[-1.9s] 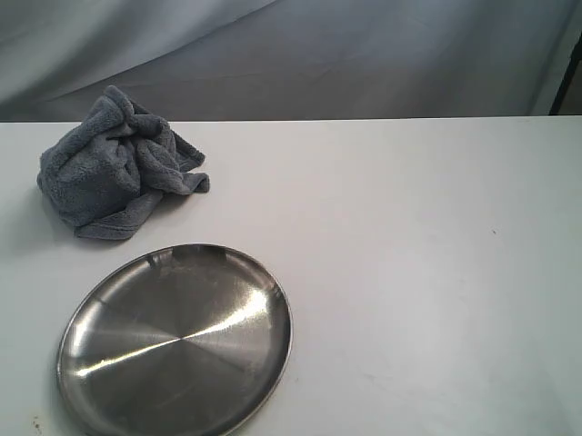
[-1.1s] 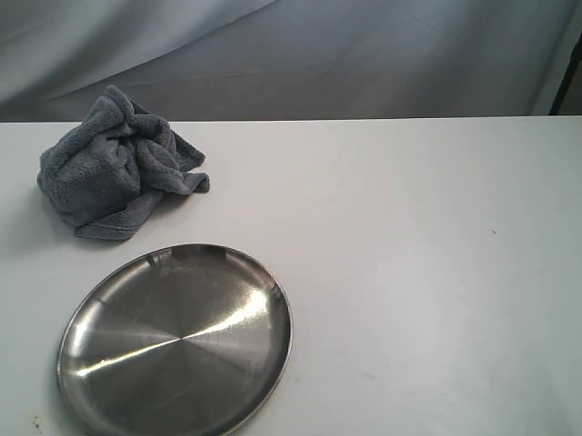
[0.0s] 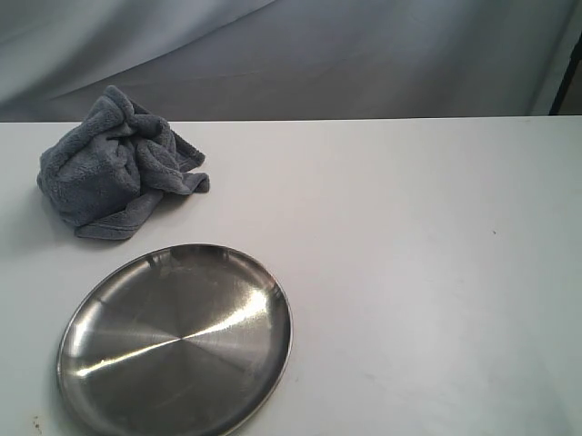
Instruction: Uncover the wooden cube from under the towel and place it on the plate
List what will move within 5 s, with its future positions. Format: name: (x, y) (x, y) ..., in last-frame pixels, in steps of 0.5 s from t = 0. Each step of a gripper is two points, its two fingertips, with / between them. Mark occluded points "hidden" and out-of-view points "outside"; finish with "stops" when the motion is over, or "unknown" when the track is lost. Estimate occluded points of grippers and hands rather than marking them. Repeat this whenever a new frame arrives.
robot's left gripper: outside outside outside (35, 133)/(35, 133) (19, 220)/(19, 220) (98, 146)/(98, 146) outside (29, 184)/(29, 184) (43, 122)/(44, 122) (39, 119)/(79, 133) (49, 143)/(102, 169)

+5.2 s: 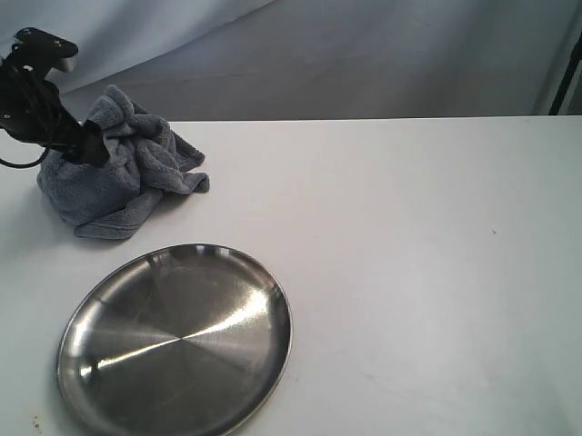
grey towel: (116, 167) (116, 167) (117, 167) (117, 168) (125, 164) (143, 153) (162, 142) (172, 133) (167, 125) (162, 116) (158, 112)
robot's left gripper: (48, 131)/(103, 157) (60, 120)/(119, 135) (63, 126)/(122, 138) (85, 134)/(103, 137) (86, 122)/(89, 123) (91, 87)/(93, 87) (112, 58)/(114, 57) (119, 47)/(121, 47) (113, 20)/(115, 20) (113, 17)/(115, 17) outside

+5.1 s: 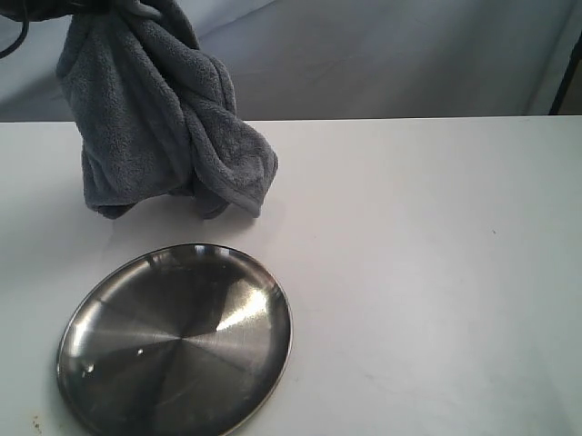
grey towel: (157, 112) (155, 107) (150, 100) (154, 105) (160, 105) (163, 96) (172, 62) (274, 97) (343, 147) (331, 188) (329, 209)
wooden cube: hidden hidden hidden (169, 169) (172, 175) (176, 184) stops
robot's left gripper: outside outside outside outside outside outside outside outside (331, 12)/(332, 12) (339, 128)/(340, 128) (323, 215)/(344, 242)

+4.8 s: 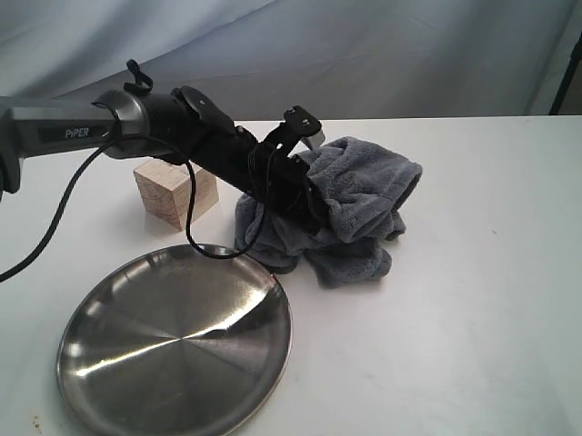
robot's left gripper: (332, 220)/(333, 222) (326, 220)/(357, 254) (326, 214)/(356, 247) (306, 173)/(339, 213) (164, 89)/(182, 101) (61, 89)/(61, 90) (129, 102)/(129, 102) (167, 137)/(168, 137) (145, 138)/(194, 178) (148, 127)/(196, 170) (156, 164)/(197, 206)

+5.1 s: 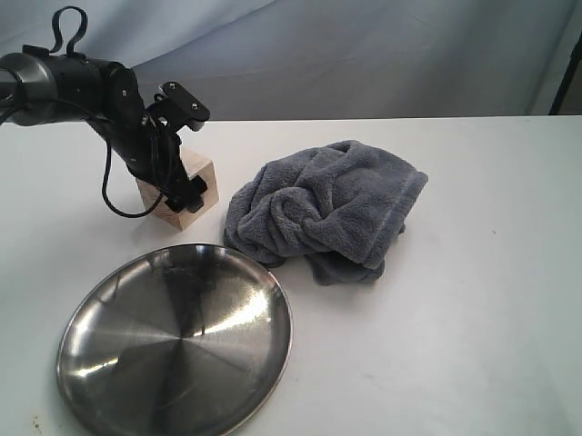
wooden cube: (176, 186) (179, 193) (150, 126) (118, 207) (129, 266) (156, 294) (164, 298) (170, 304) (177, 304) (181, 309) (183, 309)
robot's left gripper: (157, 164)/(198, 207) (163, 171)/(201, 204) (128, 102)/(179, 136) (78, 147)/(137, 187) (84, 230)/(140, 268) (130, 247)/(178, 302) (144, 268)/(189, 319) (150, 264)/(196, 312) (156, 278)/(202, 322) (146, 297)/(199, 352) (135, 232)/(199, 279)

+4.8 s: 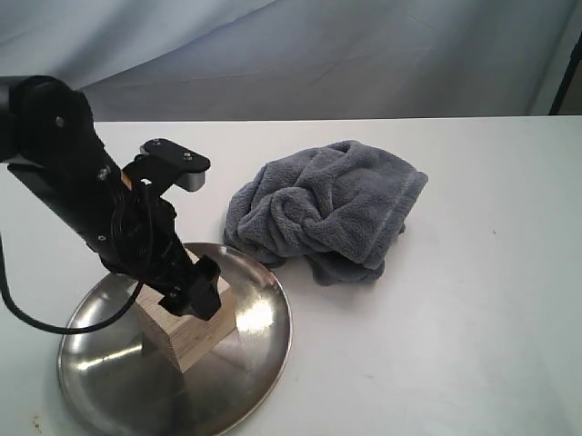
robot's left gripper: (154, 266)/(214, 312) (71, 122)/(154, 180) outside outside outside outside outside outside outside outside outside

